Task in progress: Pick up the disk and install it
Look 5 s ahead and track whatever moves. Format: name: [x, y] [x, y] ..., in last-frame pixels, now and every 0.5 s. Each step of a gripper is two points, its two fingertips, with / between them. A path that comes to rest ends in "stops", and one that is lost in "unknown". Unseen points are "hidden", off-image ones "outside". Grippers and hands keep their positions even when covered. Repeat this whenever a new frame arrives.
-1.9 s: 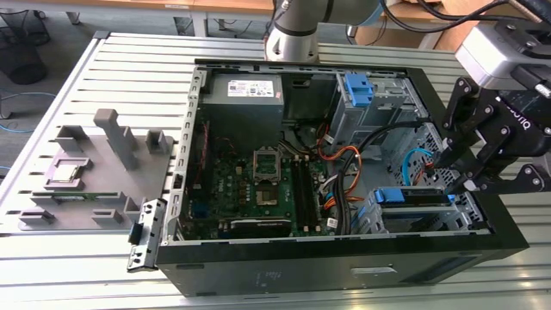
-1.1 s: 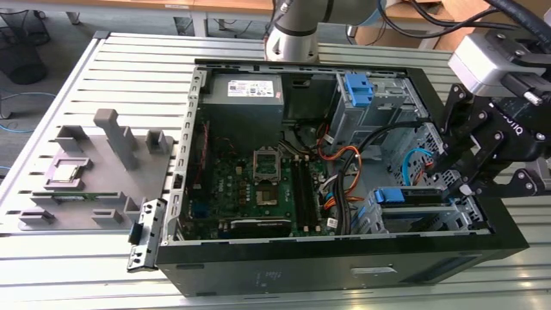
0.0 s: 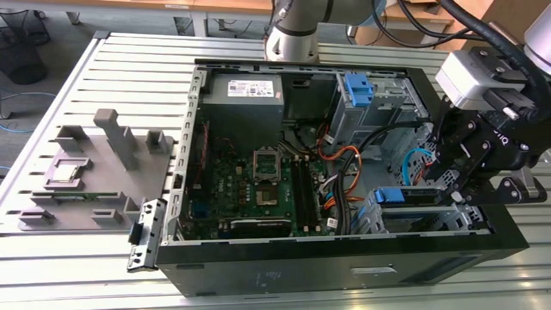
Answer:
gripper: [430, 180]/[442, 203] [429, 179]/[441, 202] [427, 177]/[438, 200] [425, 177]/[437, 199] [423, 179]/[434, 201] [421, 178]/[433, 200] [419, 175]/[430, 197] stops

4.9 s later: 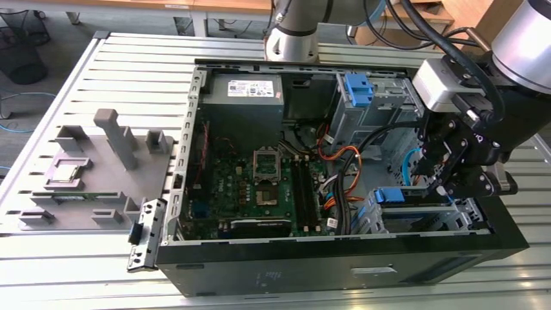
gripper: [418, 176]/[429, 197] [418, 174]/[428, 196] [418, 174]/[428, 196] [418, 174]/[428, 196] [418, 175]/[427, 195] [420, 180]/[424, 190] [422, 185]/[422, 185] stops

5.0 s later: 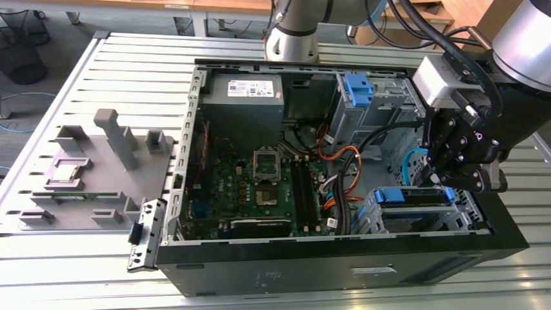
gripper: [422, 185]/[422, 185] [422, 185]/[423, 185] [423, 185]/[423, 185] [423, 185]/[423, 185] [424, 183]/[424, 184] [426, 181]/[426, 181] [429, 178]/[429, 178] [432, 175]/[432, 175] [432, 173]/[433, 174] [431, 171]/[431, 171] [430, 168]/[430, 168]

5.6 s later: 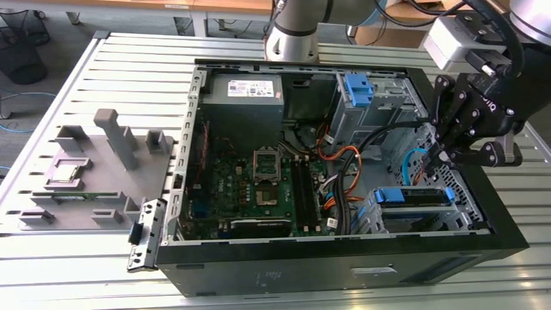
gripper: [430, 164]/[430, 164] [429, 161]/[429, 162] [428, 159]/[428, 159] [429, 157]/[430, 157] [431, 154]/[431, 155] [434, 153]/[434, 153] [438, 152]/[439, 152] [440, 151]/[440, 151] stops

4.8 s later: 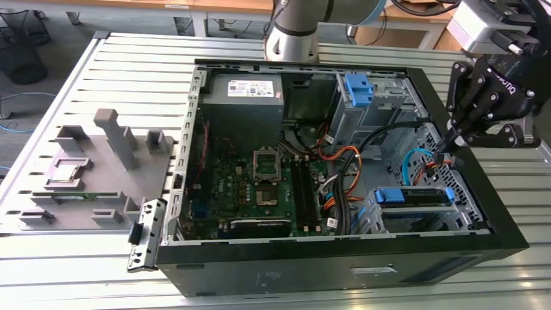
gripper: [444, 150]/[445, 150] [444, 151]/[444, 151] [444, 151]/[444, 151] [441, 145]/[447, 156] [439, 145]/[448, 160] [438, 150]/[447, 165] [439, 155]/[448, 170] stops

